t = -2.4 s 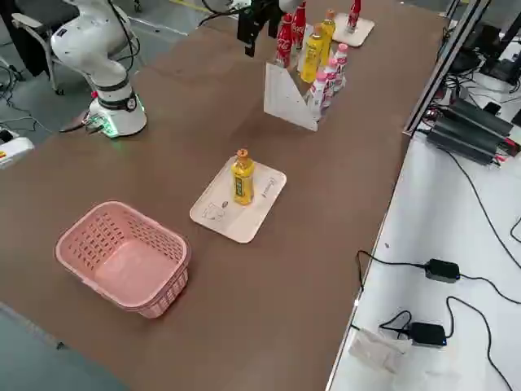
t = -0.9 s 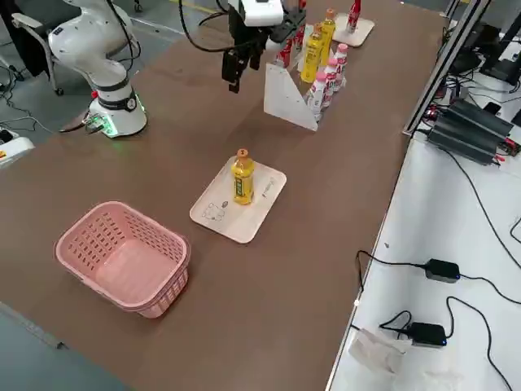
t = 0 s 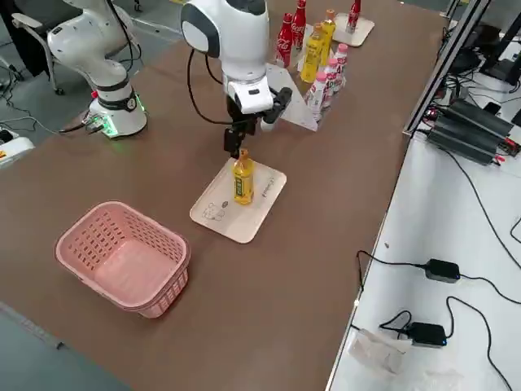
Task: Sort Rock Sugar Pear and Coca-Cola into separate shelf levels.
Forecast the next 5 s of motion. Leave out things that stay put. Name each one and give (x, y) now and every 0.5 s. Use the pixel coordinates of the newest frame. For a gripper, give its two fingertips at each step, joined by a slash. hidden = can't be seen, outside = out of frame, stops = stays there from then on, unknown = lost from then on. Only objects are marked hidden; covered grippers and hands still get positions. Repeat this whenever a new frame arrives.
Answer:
yellow pear drink bottle: (243, 178) (243, 178) (243, 178) (243, 178) (243, 178) (243, 178) (243, 178) (243, 178) (244, 177) (248, 166) (256, 137)
red Coca-Cola bottle: (354, 14) (354, 14) (354, 14) (354, 14) (354, 10) (353, 5) (343, 2) (328, 1) (318, 3) (312, 7) (310, 11)
robot's left gripper: (365, 1)/outside (364, 3)/outside (364, 4)/outside (364, 3)/(365, 0) (365, 2)/outside outside outside outside outside outside outside
robot's right gripper: (236, 157)/(251, 135) (231, 158)/(248, 137) (232, 159)/(250, 139) (232, 162)/(249, 142) (230, 164)/(246, 147) (231, 163)/(245, 149) (233, 162)/(243, 152) (236, 160)/(245, 152) (238, 159)/(245, 152) (239, 158)/(246, 151) (247, 129)/(253, 122)

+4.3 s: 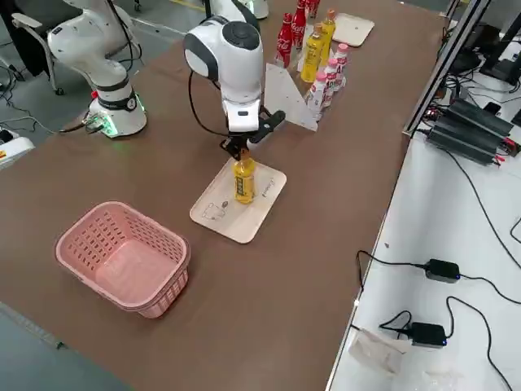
yellow pear drink bottle: (244, 177) (253, 149) (261, 121) (286, 68) (294, 40) (298, 40) (302, 45) (306, 50) (306, 56) (305, 61) (304, 65)
robot's left gripper: outside outside outside (318, 1)/outside (318, 3)/outside outside outside outside outside outside outside
robot's right gripper: (238, 159)/(245, 152) (241, 143)/(248, 136) (260, 95)/(267, 88) (287, 35)/(293, 29) (292, 9)/(298, 4) (295, 6)/(301, 1) (302, 9)/(308, 4) (304, 23)/(310, 17) (306, 29)/(312, 24) (303, 41)/(309, 37) (300, 45)/(306, 40)

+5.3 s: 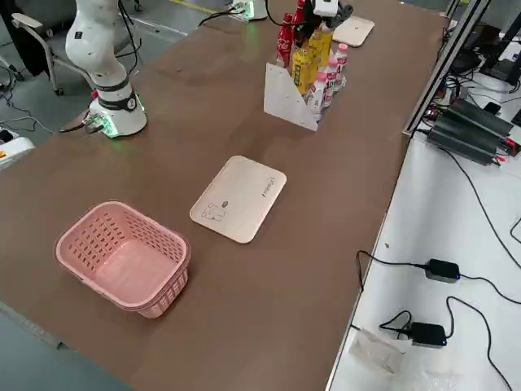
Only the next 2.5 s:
robot's right gripper: (299, 45)/(306, 40) (298, 45)/(310, 37) (302, 49)/(321, 36) (307, 77)/(323, 60) (289, 91)/(307, 74) (256, 43)/(279, 28)

